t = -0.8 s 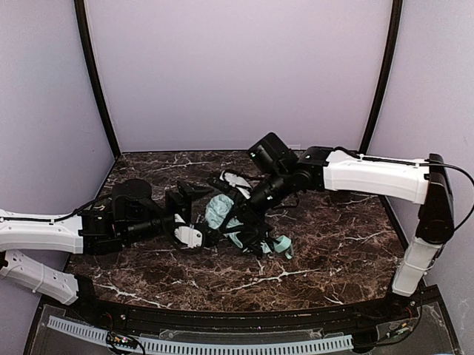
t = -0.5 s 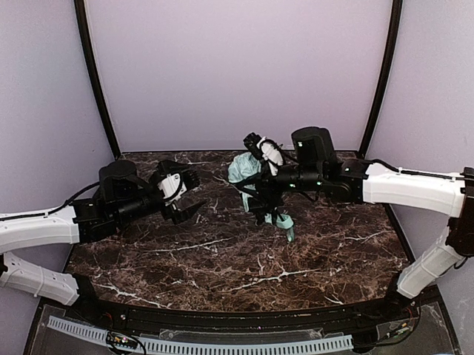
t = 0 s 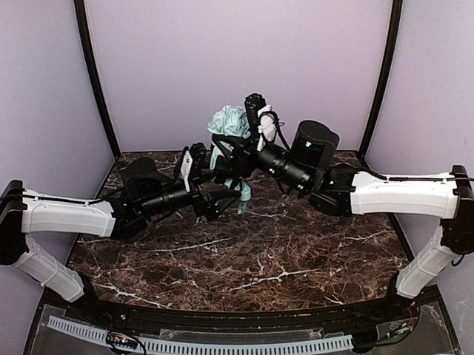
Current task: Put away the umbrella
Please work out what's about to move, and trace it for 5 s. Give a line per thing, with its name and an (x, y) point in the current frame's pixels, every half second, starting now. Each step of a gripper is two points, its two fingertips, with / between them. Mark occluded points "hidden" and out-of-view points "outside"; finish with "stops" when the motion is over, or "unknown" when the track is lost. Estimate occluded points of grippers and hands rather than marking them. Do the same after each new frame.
mint green and black folded umbrella: (231, 152) (223, 150) (220, 153) (217, 157) (219, 162) (225, 171) (226, 174) (231, 173) (259, 155) (272, 181) (273, 212)
robot's left gripper: (225, 168)/(240, 194) (231, 168)/(235, 175) (225, 175)/(227, 180) (223, 175)/(225, 181) (225, 180)/(227, 187) (232, 194)/(232, 199) (233, 193)/(234, 199) (233, 192)/(235, 205) (197, 194)/(217, 214) (190, 181)/(212, 201) (191, 183)/(212, 203)
robot's right gripper: (215, 135)/(227, 127) (206, 133)/(218, 125) (194, 150)/(222, 127) (225, 149)/(242, 120) (200, 160)/(216, 132) (234, 161)/(241, 132) (215, 178)/(224, 149) (214, 168)/(218, 159) (260, 165)/(269, 159) (269, 144)/(278, 139) (265, 209)/(273, 203)

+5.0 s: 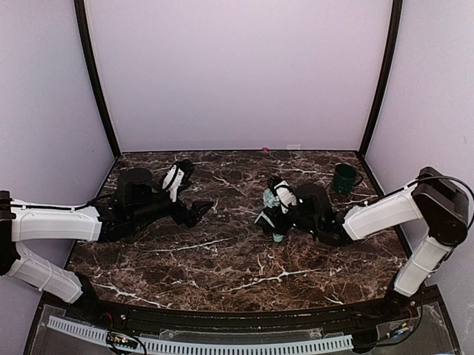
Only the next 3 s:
mint green and black folded umbrella: (273, 214) (281, 177) (281, 223) (281, 223) (273, 223) (267, 223) (267, 223)
robot's left gripper: (191, 183)/(212, 203) (184, 180)/(207, 197) (179, 184)/(203, 199) (180, 184)/(203, 200) (180, 187)/(203, 202) (174, 183)/(198, 198) (115, 172)/(141, 170)
robot's right gripper: (265, 209)/(273, 203) (271, 170)/(281, 167) (265, 227)/(291, 214) (279, 186)/(306, 184) (274, 232)/(287, 234) (263, 214)/(287, 219) (350, 172)/(372, 185)

